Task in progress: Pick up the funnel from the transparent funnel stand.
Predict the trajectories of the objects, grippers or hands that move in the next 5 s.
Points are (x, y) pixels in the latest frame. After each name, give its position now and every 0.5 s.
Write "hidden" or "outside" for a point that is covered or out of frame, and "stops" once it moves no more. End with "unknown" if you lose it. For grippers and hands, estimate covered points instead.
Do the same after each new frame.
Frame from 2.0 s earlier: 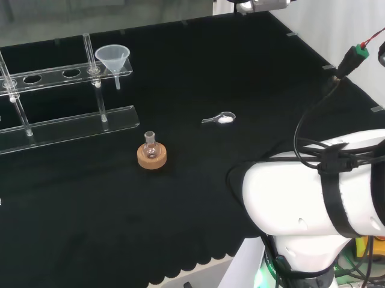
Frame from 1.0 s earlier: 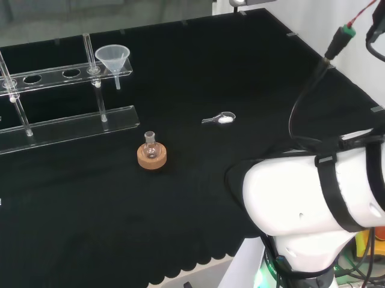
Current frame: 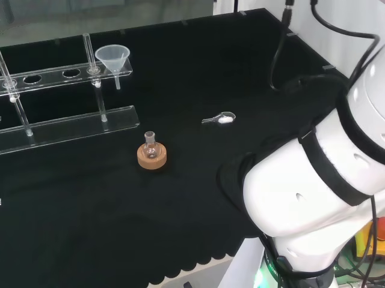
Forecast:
robot's hand: outside outside outside (119, 1) (110, 11) (101, 24) (98, 33) (101, 42) (101, 47) (107, 51) (109, 52)

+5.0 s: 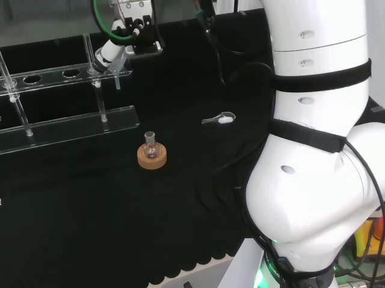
robot's hand: (109, 52) (110, 52) (115, 57) (118, 58) (118, 60) (119, 61) (129, 61) (131, 61) (128, 57) (122, 53) (118, 49)

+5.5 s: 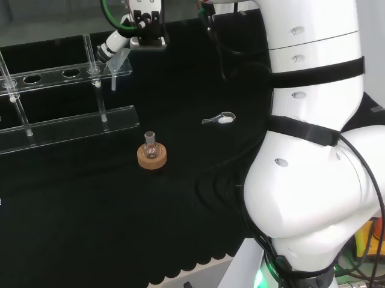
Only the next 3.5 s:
translucent plastic funnel: (114, 61) (116, 58) (120, 54) (131, 47) (120, 41) (115, 30) (126, 20) (144, 16)
robot's hand: (120, 51) (125, 56) (130, 63) (146, 59) (135, 52) (132, 41) (143, 29) (165, 25)

